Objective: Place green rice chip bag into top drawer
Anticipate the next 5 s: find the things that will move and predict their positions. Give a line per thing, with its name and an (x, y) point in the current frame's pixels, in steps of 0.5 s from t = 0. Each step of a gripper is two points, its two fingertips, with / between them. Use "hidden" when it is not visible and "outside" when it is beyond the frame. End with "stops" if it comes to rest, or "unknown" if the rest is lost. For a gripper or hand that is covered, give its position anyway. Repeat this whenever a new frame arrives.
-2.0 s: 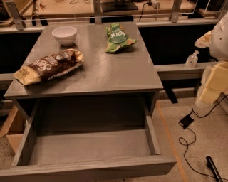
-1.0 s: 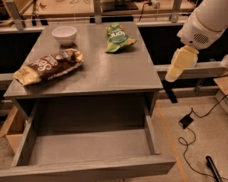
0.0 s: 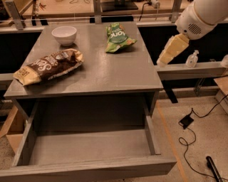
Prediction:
robot gripper with cream fingers: (161, 65)/(159, 62) (147, 45)/(146, 42) (142, 39)/(141, 36) (138, 39)/(137, 36) (129, 43)/(130, 40) (122, 45)/(123, 42) (115, 42)/(117, 38) (112, 43)/(115, 38) (109, 43)/(112, 37) (108, 43)/(111, 37) (110, 42)/(113, 37)

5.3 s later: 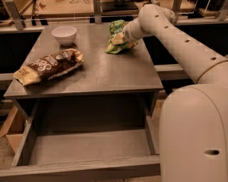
green rice chip bag: (120, 38) (126, 38) (128, 40) (129, 43) (129, 46) (129, 68) (128, 77) (125, 86) (118, 108) (119, 127) (118, 130)
robot gripper with cream fingers: (112, 42)/(114, 38) (118, 41)/(120, 37) (121, 42)/(123, 39) (122, 45)/(124, 41) (123, 48)/(125, 43) (125, 70)/(128, 65) (124, 79)/(128, 73) (122, 86)/(126, 80) (115, 109)/(120, 100) (115, 127)/(120, 117) (114, 129)/(119, 119)

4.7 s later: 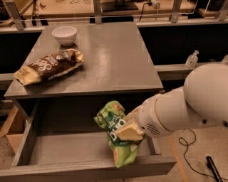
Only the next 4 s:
green rice chip bag: (119, 133) (117, 128) (115, 122) (113, 118) (112, 118) (111, 117) (112, 116) (121, 131) (121, 129)
robot gripper with cream fingers: (115, 133)/(120, 123) (113, 127)/(118, 117) (111, 120)/(116, 112) (109, 116)/(114, 109) (108, 116)/(113, 108) (107, 115)/(112, 108) (107, 114)/(114, 106) (104, 121)/(119, 105) (104, 132)/(126, 111)

